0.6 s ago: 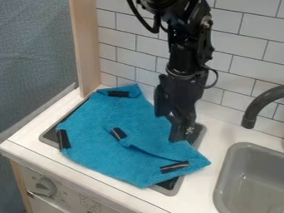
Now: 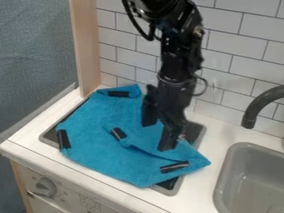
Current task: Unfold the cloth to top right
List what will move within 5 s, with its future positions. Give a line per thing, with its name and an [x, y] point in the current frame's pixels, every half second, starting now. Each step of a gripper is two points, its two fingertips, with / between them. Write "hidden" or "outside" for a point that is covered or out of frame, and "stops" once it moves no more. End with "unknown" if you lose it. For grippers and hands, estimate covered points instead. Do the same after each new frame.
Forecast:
black robot gripper: [145, 125]/[162, 150] [121, 122]/[145, 138] [97, 118]/[128, 127] [90, 122]/[123, 128] [98, 129]/[129, 133] [101, 131]/[128, 136] [106, 133]/[123, 136] [112, 136]/[119, 139] [114, 123]/[119, 125] [128, 100]/[133, 103] [164, 88]/[168, 90]

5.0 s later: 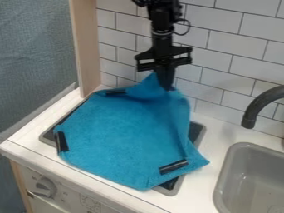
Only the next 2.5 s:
blue cloth: [130, 135] [133, 135] [135, 136] stops
black robot gripper: [164, 88]/[168, 90] [181, 99]/[185, 101] [197, 110]/[202, 112] [198, 116]/[210, 115] [188, 123]/[215, 121] [189, 106]/[218, 102]

